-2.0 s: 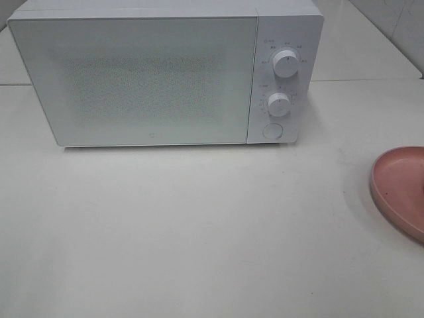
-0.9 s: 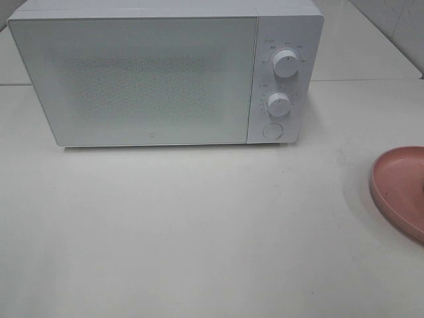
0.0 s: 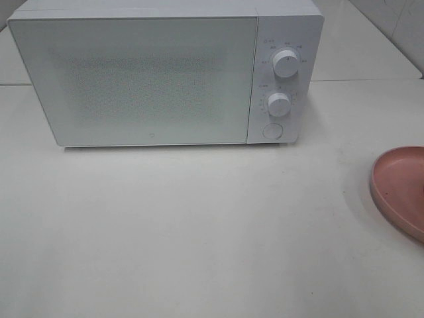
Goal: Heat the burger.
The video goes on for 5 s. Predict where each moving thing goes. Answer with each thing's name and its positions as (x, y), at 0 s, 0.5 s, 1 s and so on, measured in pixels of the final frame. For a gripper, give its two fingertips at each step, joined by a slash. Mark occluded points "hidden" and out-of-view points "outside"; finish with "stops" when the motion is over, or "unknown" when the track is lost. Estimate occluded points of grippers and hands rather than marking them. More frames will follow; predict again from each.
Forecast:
black robot gripper: outside outside (381, 54)/(385, 48) (367, 61)/(372, 54) (354, 93)/(359, 86) (324, 117)/(329, 110) (290, 136)/(295, 131) (287, 138)/(292, 133) (300, 158)/(303, 152) (302, 163)/(304, 157) (305, 168)/(305, 162)

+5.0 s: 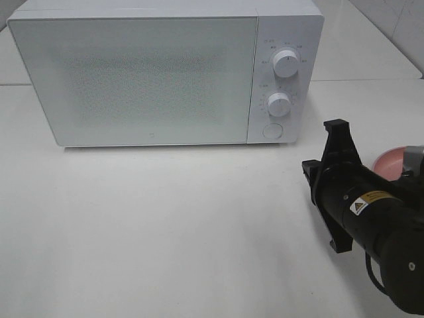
white microwave door: (142, 82) (142, 82) (142, 82) (142, 82) (142, 82) (142, 82) (142, 82) (139, 88) (122, 118) (82, 146) (60, 162)
black robot gripper: (305, 168)/(305, 162) (279, 169)/(280, 163) (272, 163)/(272, 157) (277, 145)/(277, 139) (272, 138)/(273, 132) (270, 136)/(271, 131) (270, 134)/(271, 129) (270, 133)/(271, 128) (270, 133)/(271, 128) (270, 133)/(271, 128) (269, 136)/(270, 131)

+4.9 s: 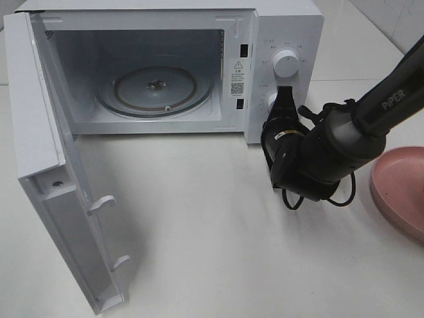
black robot gripper: (271, 134)/(272, 129) (263, 145)/(265, 141) (256, 156)/(258, 153) (248, 167)/(252, 165) (287, 199)/(305, 200) (348, 206)/(371, 203) (362, 209)/(391, 203) (356, 208)/(405, 197) (352, 217)/(411, 202) (356, 220)/(402, 207) (373, 216)/(395, 206)

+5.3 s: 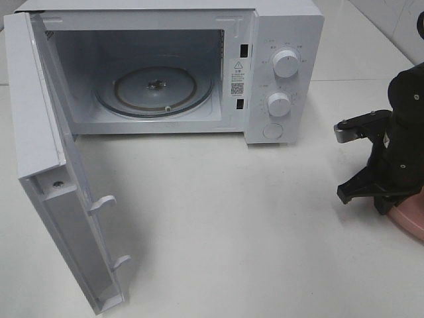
pink plate: (423, 195) (423, 196) (423, 202) (422, 208) (411, 210) (401, 211) (368, 216) (332, 215) (294, 213) (262, 206) (241, 198)
burger: hidden hidden hidden hidden hidden (423, 189) (394, 188) (350, 180) (301, 172) (266, 165) (242, 157)
black robot gripper: (382, 214)/(390, 206) (389, 221)/(396, 213) (394, 231)/(402, 222) (401, 238)/(408, 229) (389, 243)/(395, 233) (377, 247)/(382, 237) (365, 240)/(370, 226) (349, 218)/(353, 200) (314, 213)/(315, 197) (288, 206)/(287, 190) (271, 194)/(269, 179)

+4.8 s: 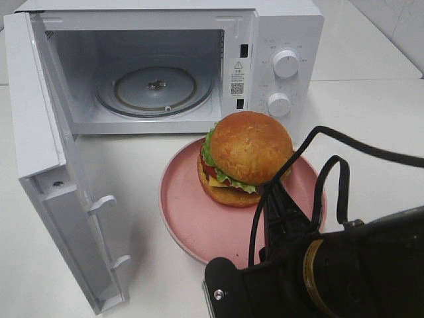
pink plate: (242, 201) (239, 193) (235, 185) (230, 174) (219, 158) (202, 144) (181, 135) (162, 125) (153, 109) (149, 98) (151, 90)
burger: (245, 159) (237, 153) (229, 147) (222, 137) (212, 122) (195, 111) (176, 104) (160, 94) (156, 78) (153, 68) (155, 63)
black robot gripper: (272, 200)/(270, 185) (269, 184)/(268, 170) (266, 167)/(266, 155) (262, 152)/(263, 140) (251, 137)/(252, 126) (228, 124)/(229, 113) (202, 113)/(202, 103) (179, 101)/(179, 91) (168, 84)/(167, 74) (160, 73)/(159, 64) (158, 69)/(157, 60)

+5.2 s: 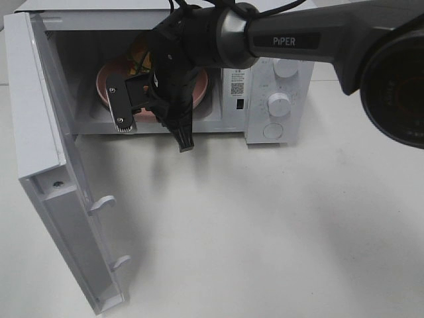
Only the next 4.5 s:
black robot gripper: (158, 68)/(157, 59) (164, 64)/(163, 56) (163, 75)/(163, 53) (161, 88)/(162, 50) (159, 104)/(160, 47) (159, 123)/(164, 44) (166, 136)/(185, 45) (190, 153)/(219, 52) (218, 165)/(259, 52) (261, 185)/(330, 70)

